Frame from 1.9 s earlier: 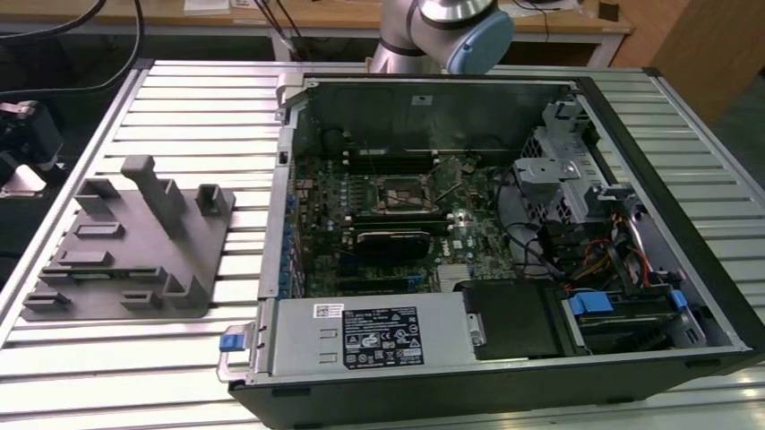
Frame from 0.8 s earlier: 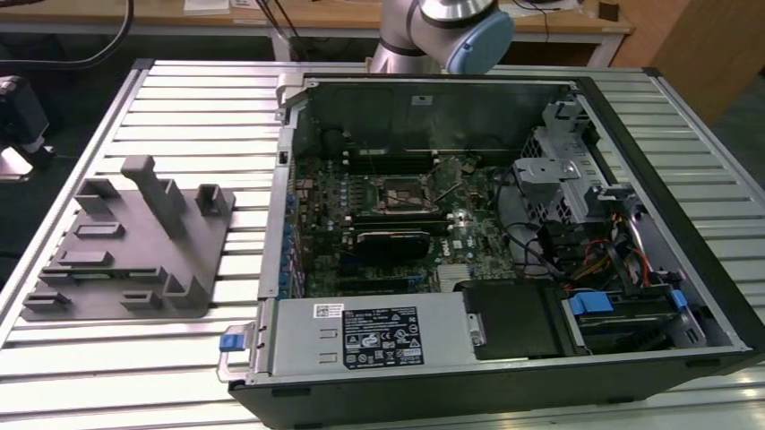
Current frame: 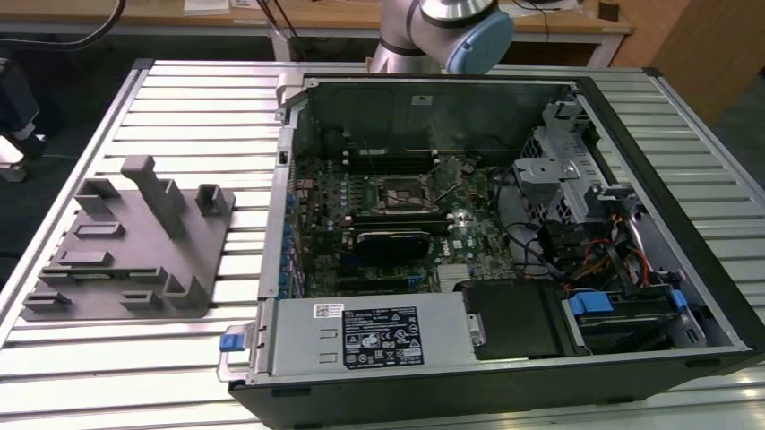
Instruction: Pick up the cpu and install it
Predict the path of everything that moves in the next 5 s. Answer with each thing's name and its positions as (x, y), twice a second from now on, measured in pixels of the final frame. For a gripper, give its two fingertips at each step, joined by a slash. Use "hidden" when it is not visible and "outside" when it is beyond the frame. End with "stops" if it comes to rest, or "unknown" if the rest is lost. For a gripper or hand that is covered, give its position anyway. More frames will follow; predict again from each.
gripper: (46, 181)/(4, 183) (42, 175)/outside (37, 168)/outside (31, 161)/outside (26, 154)/outside (21, 147)/outside (16, 139)/outside (10, 131)/outside (4, 123)/outside outside outside

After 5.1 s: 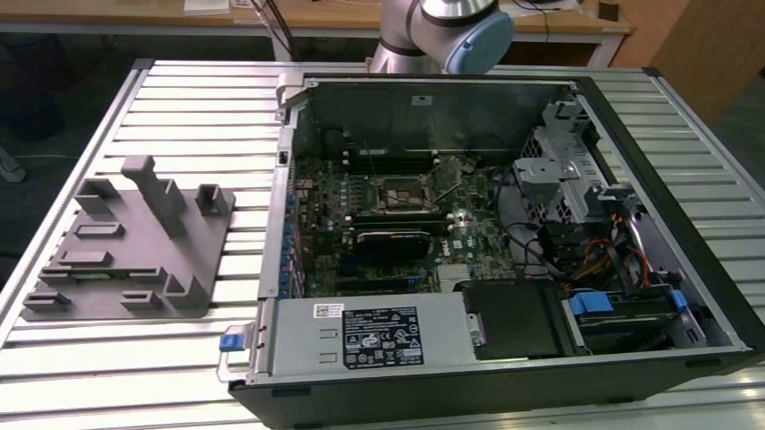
silver CPU chip: hidden hidden hidden hidden (8, 70) (30, 72) (55, 74) (81, 75) (108, 75) (135, 76) (161, 76)
gripper: outside outside (10, 106)/outside (34, 106)/outside (57, 106)/(9, 110) (82, 106)/(34, 110) (107, 106)/(59, 109) (131, 106)/(83, 109) (155, 106)/(107, 109) (180, 106)/(132, 109) (204, 106)/(157, 109)

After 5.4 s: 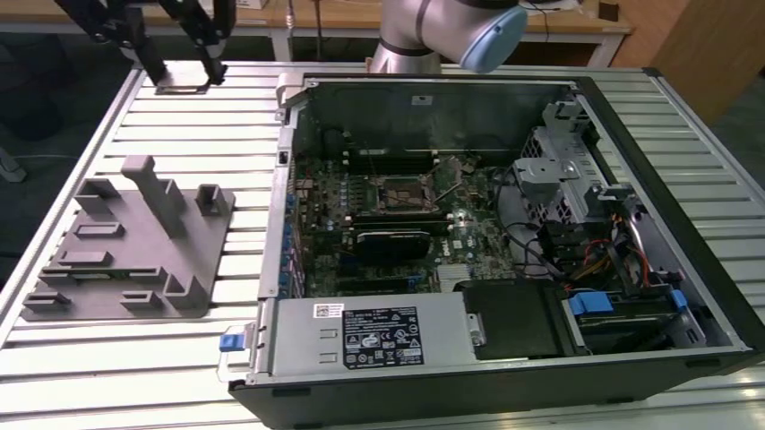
silver CPU chip: (183, 76) (209, 77) (235, 77) (261, 78) (286, 78) (310, 78) (334, 78) (354, 81) (374, 83) (394, 86) (408, 89)
gripper: (224, 106)/(177, 108) (248, 106)/(201, 108) (272, 105)/(225, 107) (296, 105)/(249, 107) (319, 104)/(273, 106) (342, 104)/(296, 106) (365, 104)/(319, 105) (386, 104)/(341, 105) (406, 105)/(362, 107) (422, 108)/(377, 109) (429, 110)/(386, 111)

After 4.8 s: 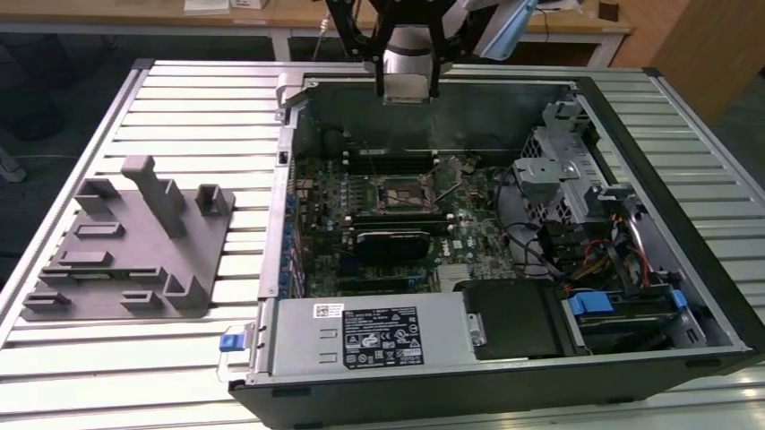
silver CPU chip: (406, 87) (411, 91) (416, 95) (418, 100) (417, 105) (416, 113) (414, 119) (413, 125) (412, 133) (412, 139) (411, 144)
gripper: (427, 110)/(383, 111) (432, 111)/(389, 112) (437, 115)/(395, 116) (438, 121)/(396, 122) (436, 126)/(395, 128) (435, 132)/(395, 134) (434, 138)/(394, 140) (433, 144)/(394, 146) (432, 150)/(393, 152) (431, 156)/(393, 157) (430, 161)/(393, 163)

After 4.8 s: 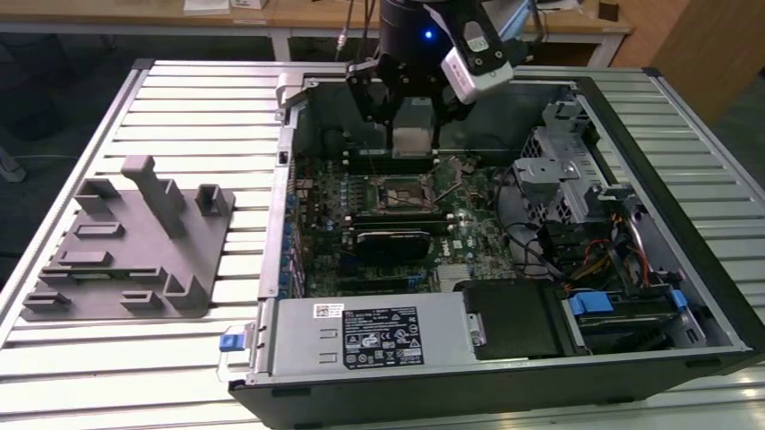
silver CPU chip: (411, 142) (411, 147) (410, 152) (409, 156) (408, 158) (407, 159) (406, 160) (405, 161) stops
gripper: (430, 159)/(393, 161) (429, 164)/(392, 166) (428, 169)/(392, 171) (427, 173)/(391, 175) (426, 174)/(391, 176) (424, 173)/(390, 175) (422, 172)/(389, 173) (421, 173)/(388, 174) (420, 176)/(387, 177) stops

